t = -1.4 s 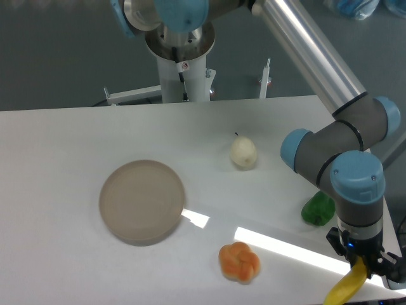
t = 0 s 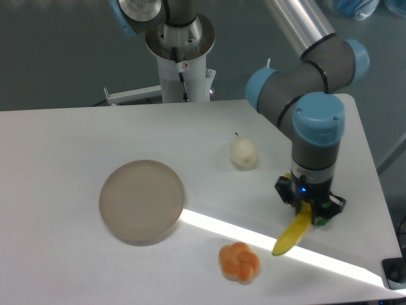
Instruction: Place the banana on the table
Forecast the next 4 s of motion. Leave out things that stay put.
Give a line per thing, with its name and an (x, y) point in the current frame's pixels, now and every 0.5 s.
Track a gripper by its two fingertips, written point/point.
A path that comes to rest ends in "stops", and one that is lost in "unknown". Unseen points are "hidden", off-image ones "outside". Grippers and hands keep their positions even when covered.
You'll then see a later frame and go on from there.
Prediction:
yellow banana: (303, 213) (274, 206) (249, 201) (237, 202) stops
gripper: (309, 217)/(297, 212) (280, 211)/(269, 205) (249, 210)/(241, 203) (241, 210)/(233, 204) (241, 210)/(233, 205) (241, 210)/(233, 205) (243, 212)/(230, 203) (261, 220)/(232, 201) (300, 257)/(264, 240)

